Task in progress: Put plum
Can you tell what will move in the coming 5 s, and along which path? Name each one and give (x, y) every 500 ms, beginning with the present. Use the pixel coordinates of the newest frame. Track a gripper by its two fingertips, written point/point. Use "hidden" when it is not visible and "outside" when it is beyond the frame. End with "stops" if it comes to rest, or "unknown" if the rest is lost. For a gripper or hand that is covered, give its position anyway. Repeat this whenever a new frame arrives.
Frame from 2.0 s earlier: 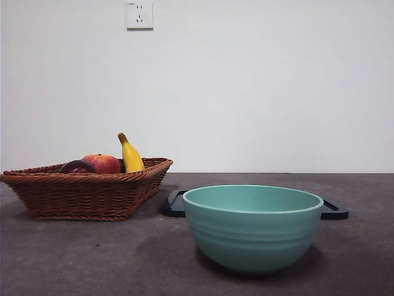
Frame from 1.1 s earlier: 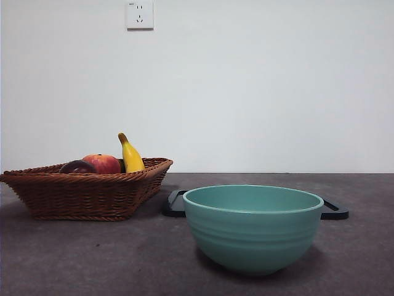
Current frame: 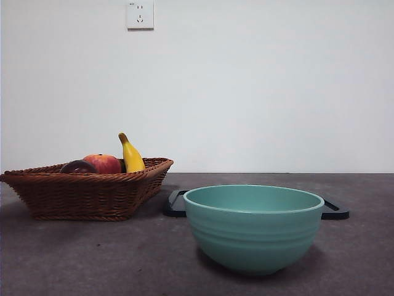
dark red plum: (78, 179) (78, 179) (78, 179) (78, 179) (80, 182) (116, 130) (192, 56) (240, 187) (253, 216) (256, 218) (256, 218)
left black gripper: outside (19, 58)/(63, 31) (56, 141)/(97, 133) (63, 173)/(102, 167) (68, 182)/(100, 178) (102, 132)/(135, 120) (172, 67)/(212, 37) (227, 185)/(266, 184) (239, 215)/(281, 217) (222, 168)/(264, 167) (135, 43)/(166, 24)

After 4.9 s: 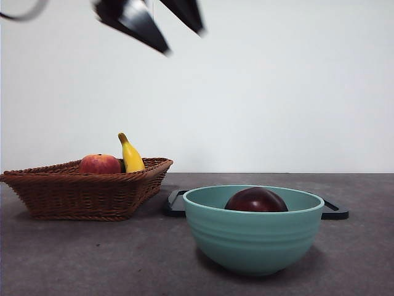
dark red plum: (256, 218) (256, 218) (256, 218) (256, 218) (256, 218) (256, 204) (244, 151) (248, 168) (247, 181) stops
teal ribbed bowl: (253, 229) (253, 229) (253, 229) (253, 229) (253, 229) (254, 215) (241, 158) (245, 174) (244, 187) stops
left black gripper: (169, 53)/(203, 33) (52, 20)/(76, 0) (30, 41)/(21, 0) (30, 42)/(18, 0) (30, 42)/(18, 0) (31, 41)/(19, 0) stops
right black gripper: outside outside outside (299, 133)/(346, 155) (289, 212)/(315, 215) (288, 198)/(298, 199) (273, 146)/(280, 148) (270, 163)/(279, 165) (271, 154)/(290, 159) (319, 28)/(339, 32) (364, 13)/(382, 34)

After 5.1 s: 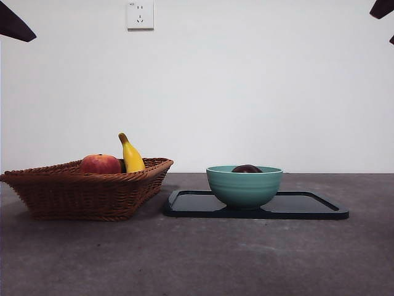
dark red plum: (247, 181) (247, 181) (247, 181) (246, 181) (245, 181) (242, 181) (246, 170) (198, 34) (106, 1) (80, 98) (90, 171)
left black gripper: (34, 39)/(22, 0) (38, 38)/(29, 0) (136, 55)/(162, 21) (211, 103)/(244, 83) (230, 163)/(262, 157) (236, 181)/(263, 178) (239, 169)/(267, 172) (185, 35)/(215, 32) (88, 1)/(121, 0) (69, 97)/(103, 102) (83, 169)/(109, 171)

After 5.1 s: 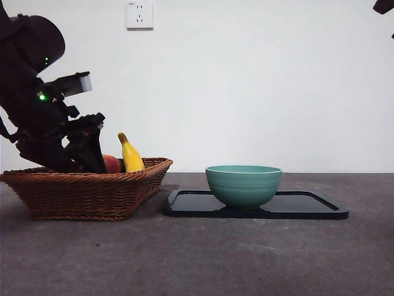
teal ribbed bowl: (244, 187) (244, 187) (244, 187) (244, 187) (244, 187) (244, 187) (244, 187) (245, 184) (255, 97) (280, 76) (255, 195)
left black gripper: (85, 177)/(110, 179) (77, 175)/(113, 175) (70, 83)/(103, 70) (55, 24)/(74, 0) (45, 16)/(59, 0) (44, 14)/(55, 0) stops
right black gripper: (376, 11)/(393, 38) (376, 11)/(393, 38) (371, 8)/(388, 34) (362, 7)/(382, 35) (349, 13)/(372, 40) (298, 77)/(326, 94) (266, 150)/(294, 160) (271, 173)/(280, 176) (284, 91)/(290, 92) (315, 62)/(324, 65) (285, 175)/(294, 178)

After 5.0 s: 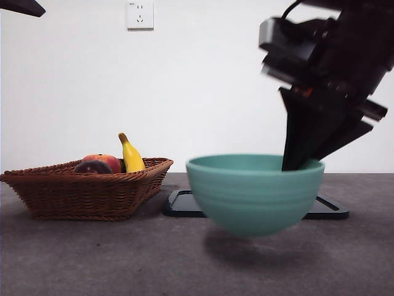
teal ribbed bowl: (255, 194) (248, 217) (246, 226) stops
left black gripper: (44, 14)/(55, 0) (42, 16)/(53, 0) (41, 16)/(52, 0) (40, 17)/(50, 0) (37, 20)/(46, 0) (36, 20)/(44, 0) outside outside outside outside outside
right black gripper: (285, 175)/(294, 177) (274, 197)/(298, 194) (278, 148)/(311, 149) (295, 53)/(324, 68) outside outside outside outside outside outside outside

